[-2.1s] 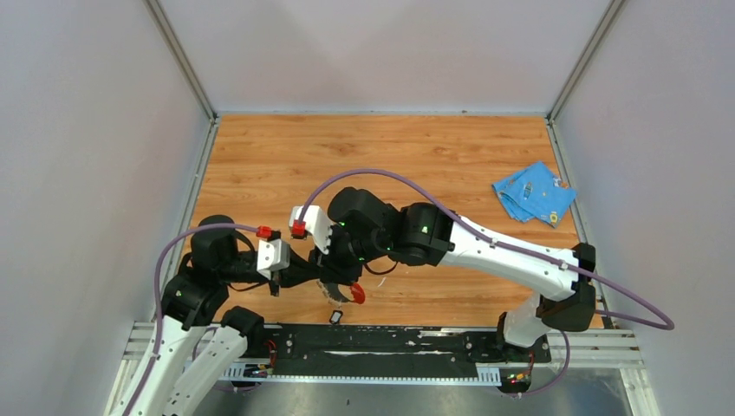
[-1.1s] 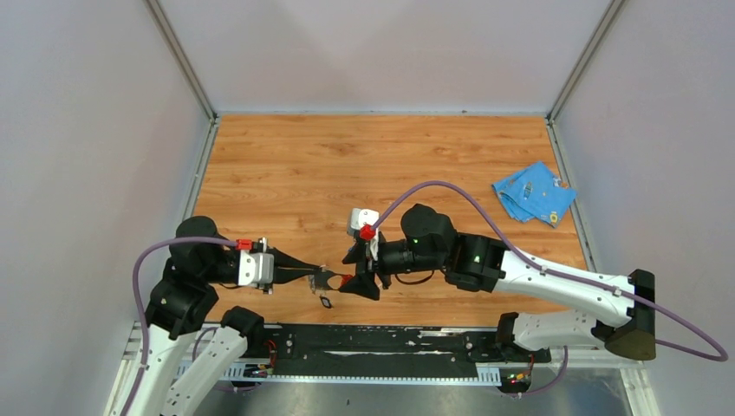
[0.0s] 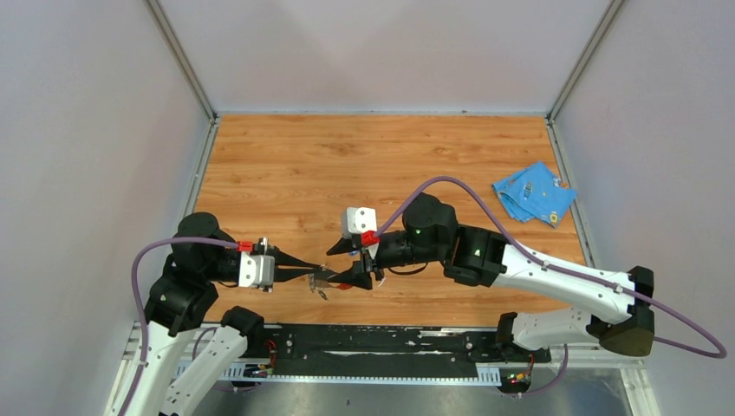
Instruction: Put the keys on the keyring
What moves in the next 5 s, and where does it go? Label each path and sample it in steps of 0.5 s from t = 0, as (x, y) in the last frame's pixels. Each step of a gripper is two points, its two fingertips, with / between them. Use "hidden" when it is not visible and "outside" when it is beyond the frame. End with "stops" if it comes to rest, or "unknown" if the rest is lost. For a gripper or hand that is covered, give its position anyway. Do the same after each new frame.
metal keyring holder with red handle: (328, 279) (333, 276) (338, 273) (340, 257) (337, 253) (330, 236) (325, 220) (330, 232) (337, 243) (330, 245) (328, 264)
robot's left gripper: (322, 268)/(322, 268) (322, 270)/(322, 270) (319, 250)/(320, 265) (320, 250)/(323, 265) (324, 218)/(339, 248) (329, 215)/(341, 238) (327, 221)/(331, 227) (327, 227)/(327, 227) (325, 231)/(325, 231) (327, 237)/(329, 247) (321, 232)/(322, 245)
robot's right gripper: (327, 278)/(326, 254) (325, 269)/(325, 268) (329, 255)/(329, 255) (334, 226)/(334, 226) (332, 210)/(332, 210) (322, 205)/(322, 205) (333, 203)/(333, 203) (341, 210)/(341, 210) (340, 222)/(340, 222) (330, 232)/(330, 232) (329, 241)/(329, 241)

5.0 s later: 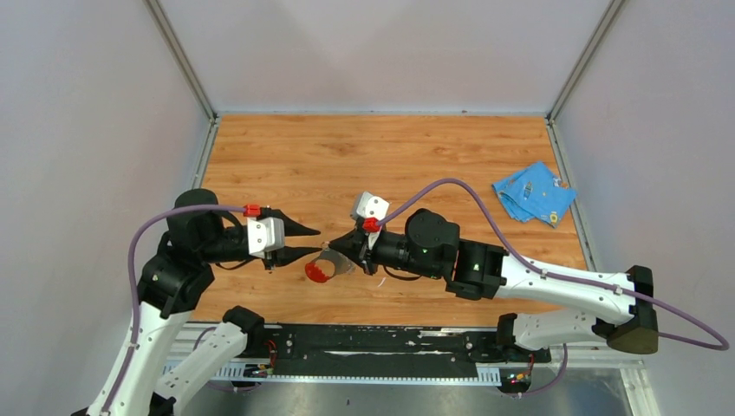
metal keyring holder with red handle: (327, 265) (330, 269) (325, 254) (317, 234) (309, 213) (308, 210) (308, 207) (310, 212) (311, 216) (306, 239) (311, 257)
robot's left gripper: (321, 232)/(323, 246) (328, 247)/(328, 248) (329, 245)/(329, 245) (313, 203)/(313, 203) (302, 185)/(302, 185) (297, 182)/(297, 182) (294, 181)/(294, 181) (297, 184)/(297, 184) (301, 190)/(301, 190) (310, 211)/(310, 211) (317, 227)/(317, 227)
robot's right gripper: (329, 243)/(329, 243) (329, 249)/(329, 249) (330, 252)/(337, 233) (330, 251)/(350, 216) (307, 245)/(331, 211) (293, 231)/(320, 201) (316, 205)/(316, 205) (328, 202)/(328, 202) (325, 216)/(331, 210) (334, 199)/(342, 189) (324, 233)/(325, 216)

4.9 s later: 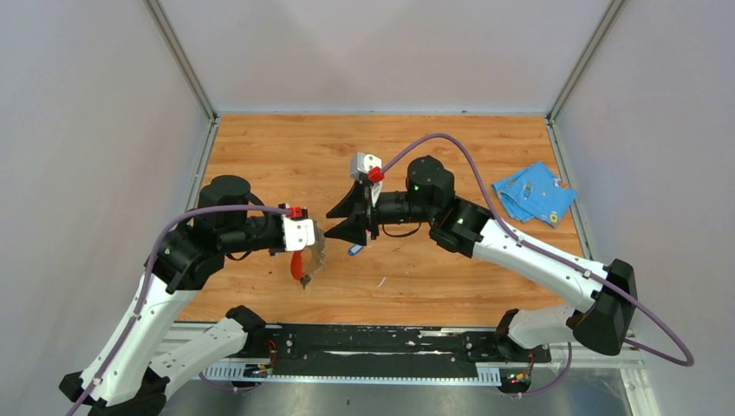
metal keyring holder with red handle: (307, 260) (331, 246) (316, 256) (310, 262) (330, 271) (323, 275) (337, 278) (333, 272) (318, 269) (319, 272) (337, 270)
robot's left gripper: (317, 227)/(317, 227) (316, 228)/(316, 228) (315, 230)/(315, 230) (315, 232)/(315, 232) (308, 229)/(310, 241) (318, 250)/(318, 263) (324, 257)/(324, 260) (323, 256)/(323, 256) (323, 249)/(323, 249) stops
robot's right gripper: (324, 233)/(326, 216) (321, 237)/(322, 226) (316, 233)/(317, 226) (313, 236)/(313, 236) (324, 249)/(324, 249) (326, 254)/(326, 254) (326, 256)/(326, 256) (329, 261)/(329, 251) (325, 256)/(324, 245) (322, 248)/(322, 243) (322, 246)/(322, 246)

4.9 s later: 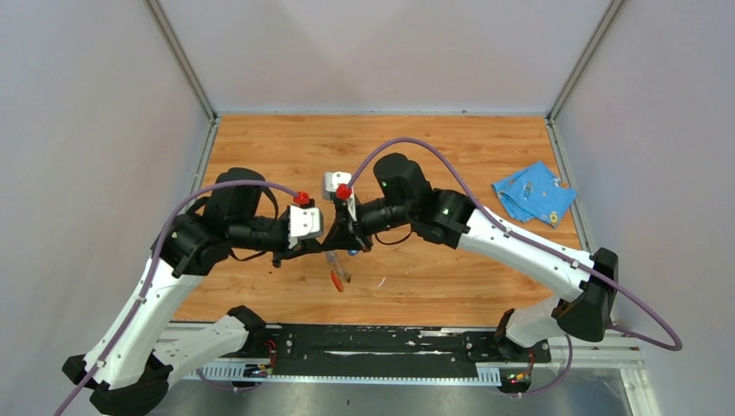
metal keyring holder with red handle: (335, 271) (350, 260) (325, 277) (341, 270) (336, 276) (336, 278) (342, 268) (334, 261) (333, 262) (330, 268) (333, 271)
robot's left gripper: (323, 250)/(323, 250) (323, 247)/(323, 267) (329, 243)/(331, 260) (335, 247)/(336, 252) (336, 250)/(337, 257) (337, 253)/(337, 253) (335, 249)/(335, 249) (333, 237)/(333, 237) (328, 242)/(328, 242) stops
robot's right gripper: (322, 246)/(322, 246) (334, 241)/(334, 241) (336, 244)/(336, 244) (337, 241)/(337, 241) (337, 242)/(337, 242) (335, 247)/(335, 247) (337, 250)/(336, 233) (342, 234)/(343, 218) (343, 243)/(344, 227) (334, 242)/(334, 228) (326, 244)/(327, 236)

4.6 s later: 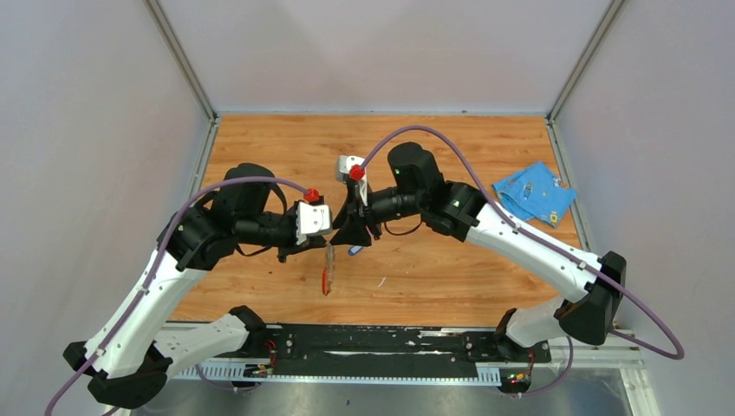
metal keyring holder with red handle: (328, 270) (335, 271) (341, 273) (345, 271) (345, 267) (344, 269) (345, 271) (347, 273) (347, 272) (343, 269) (339, 266)
robot's left gripper: (326, 244)/(326, 244) (326, 244)/(326, 244) (325, 241)/(326, 252) (328, 243)/(328, 259) (336, 243)/(336, 250) (337, 245)/(337, 249) (332, 237)/(334, 253) (338, 247)/(339, 255) (340, 252)/(340, 258) (339, 249)/(339, 249) (334, 246)/(334, 246)
robot's right gripper: (330, 242)/(330, 229) (326, 245)/(326, 238) (331, 244)/(331, 244) (335, 247)/(335, 247) (341, 244)/(341, 244) (340, 244)/(340, 244) (342, 246)/(342, 246) (342, 246)/(342, 246) (341, 248)/(341, 248) (339, 248)/(339, 248) (341, 239)/(342, 220)

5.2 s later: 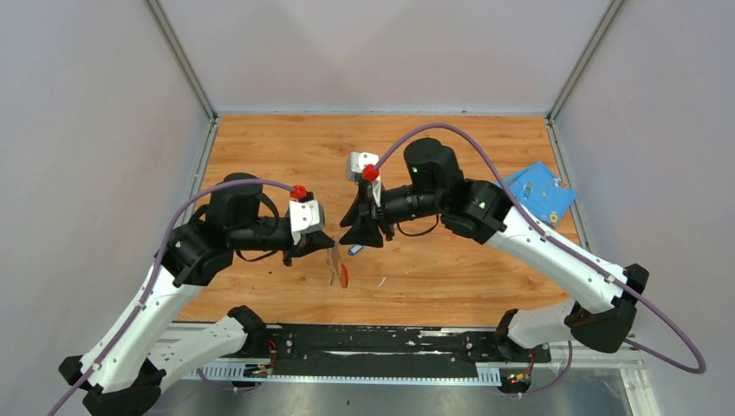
metal keyring holder with red handle: (338, 264) (338, 265) (346, 262) (352, 269) (345, 276) (347, 277) (350, 277) (347, 274) (336, 269) (324, 269) (322, 268)
robot's left gripper: (334, 244)/(334, 244) (335, 245)/(335, 245) (335, 245)/(335, 245) (334, 246)/(335, 257) (338, 253)/(339, 264) (343, 251)/(344, 258) (344, 253)/(345, 256) (343, 255)/(343, 255) (327, 250)/(327, 250) (320, 246)/(320, 246) (317, 244)/(317, 244)
robot's right gripper: (340, 240)/(340, 226) (342, 247)/(340, 231) (335, 241)/(335, 240) (343, 248)/(343, 248) (346, 249)/(346, 249) (344, 248)/(344, 248) (343, 249)/(343, 249) (343, 251)/(343, 249) (358, 245)/(360, 224) (360, 236)/(364, 217) (358, 242)/(372, 218)

